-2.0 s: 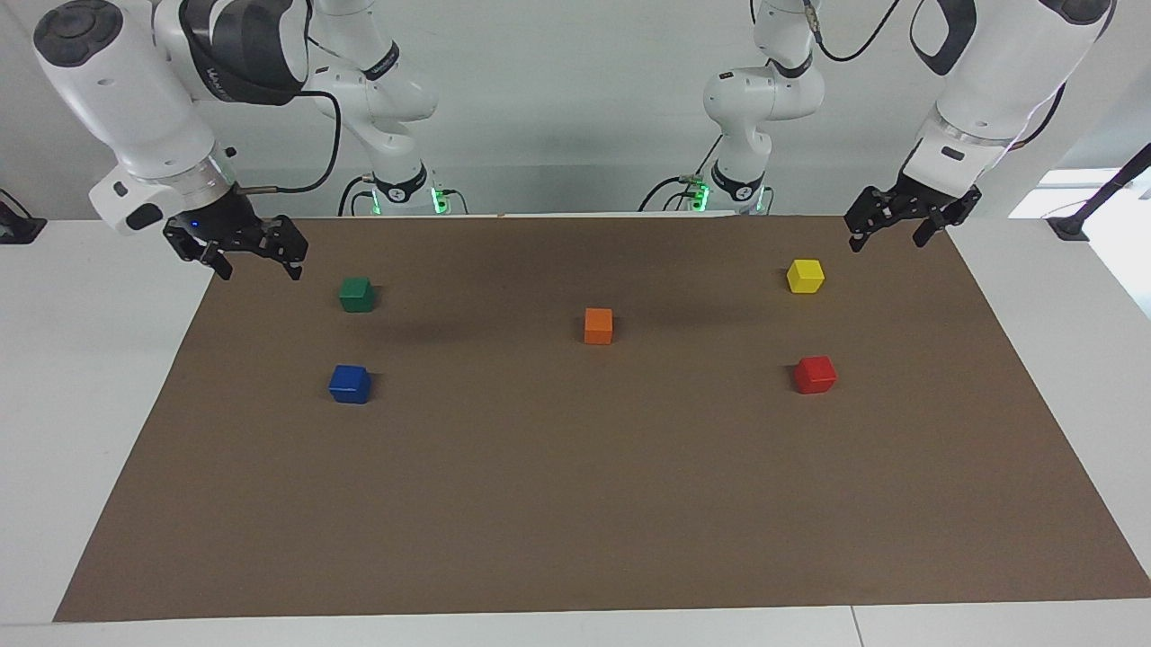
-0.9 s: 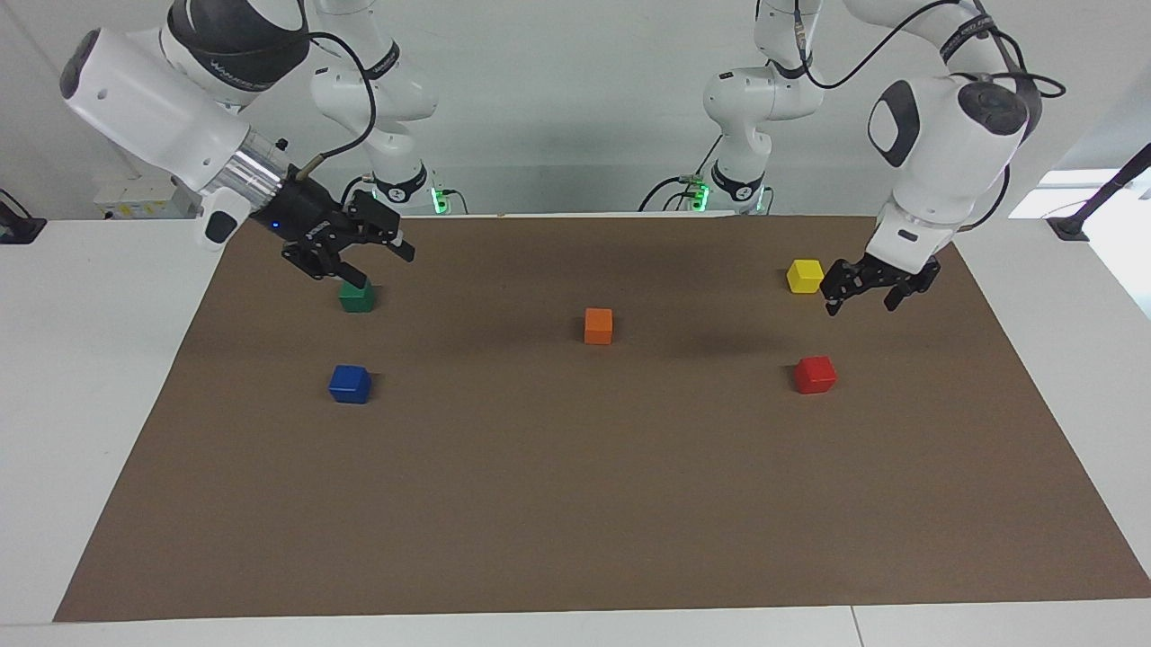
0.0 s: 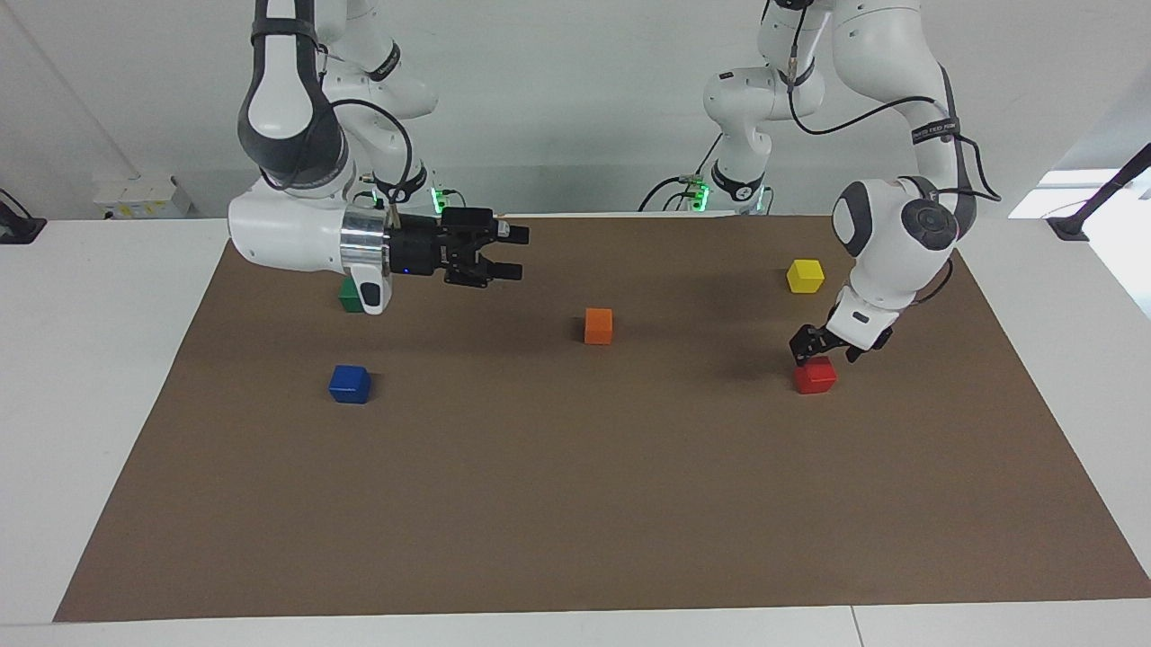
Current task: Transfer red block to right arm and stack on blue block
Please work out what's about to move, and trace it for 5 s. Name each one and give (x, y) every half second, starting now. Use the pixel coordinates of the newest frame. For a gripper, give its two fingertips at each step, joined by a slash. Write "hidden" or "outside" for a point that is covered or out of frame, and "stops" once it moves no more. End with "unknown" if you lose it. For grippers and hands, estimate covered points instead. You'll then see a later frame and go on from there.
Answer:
red block: (815, 374) (814, 374) (811, 374) (801, 296) (751, 231) (723, 215) (678, 224) (643, 245) (630, 254) (626, 257) (614, 254)
robot's left gripper: (798, 366)/(845, 361) (792, 376)/(837, 371) (793, 378)/(817, 373) (783, 296)/(804, 284) (733, 216)/(742, 194) (693, 256)/(688, 228) (670, 246)/(661, 217) (644, 264)/(630, 236) (629, 276)/(612, 249) (632, 280)/(615, 253) (662, 289)/(630, 247)
robot's right gripper: (544, 284)/(537, 251) (588, 279)/(559, 252) (630, 262)/(600, 239) (642, 261)/(612, 238) (642, 264)/(613, 240) (643, 266)/(614, 242) (643, 270)/(615, 245) (643, 272)/(616, 248) (645, 272)/(622, 251) (647, 272)/(631, 257) (647, 277)/(637, 264)

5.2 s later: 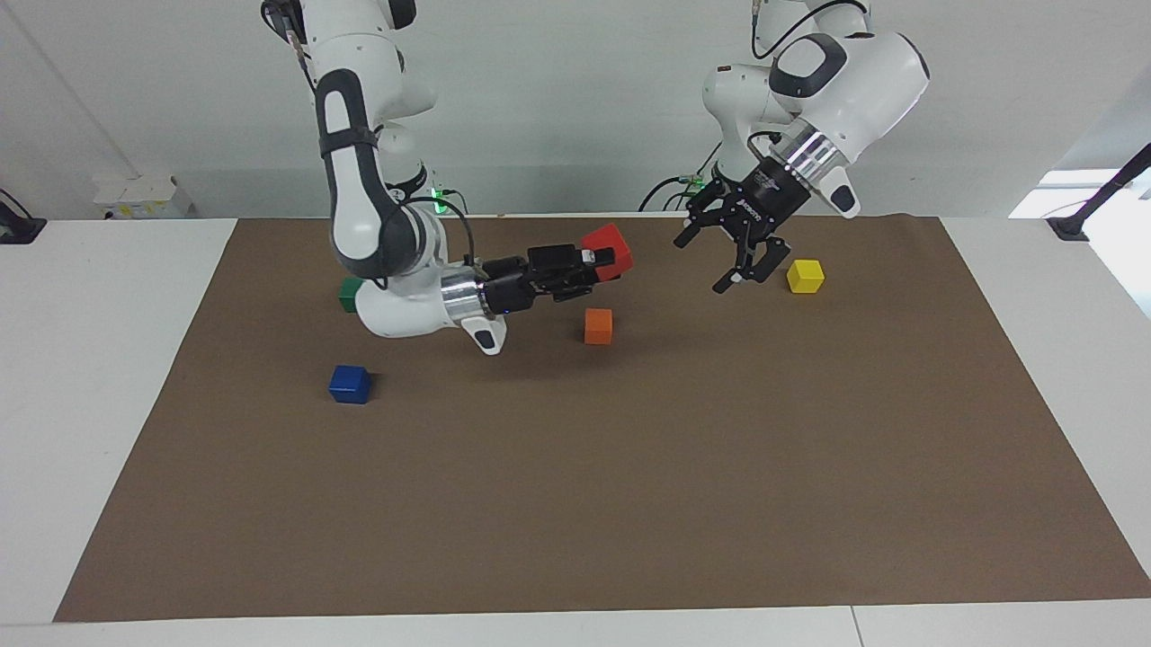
red block: (606, 252) (506, 253) (419, 294) (334, 326) (323, 348) (327, 360) (331, 364) (335, 366) stops
robot's left gripper: (709, 291)/(672, 248) (803, 302)/(776, 268) (841, 287)/(858, 259) (851, 270)/(904, 255) (839, 281)/(895, 273) (835, 277)/(891, 269) (841, 265)/(897, 256) stops
robot's right gripper: (621, 269)/(616, 255) (499, 278)/(511, 264) (368, 324)/(399, 318) (307, 340)/(342, 341) (311, 368)/(343, 370) (311, 374)/(342, 376) (318, 377)/(348, 379) (321, 378)/(351, 379) (323, 380)/(353, 381) (323, 382)/(353, 383) (310, 378)/(362, 379)

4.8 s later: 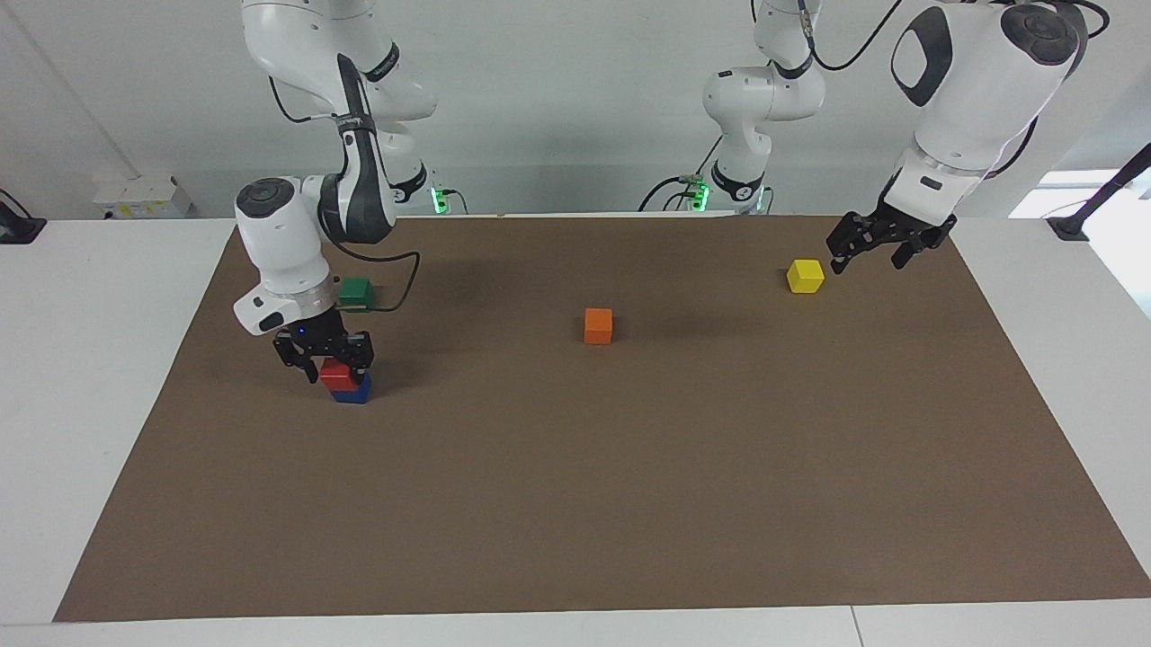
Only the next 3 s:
robot's right gripper: (317, 381)/(357, 382) (301, 369)/(354, 371) (272, 298)/(334, 296) (248, 257)/(313, 255) (240, 264)/(305, 262) stops

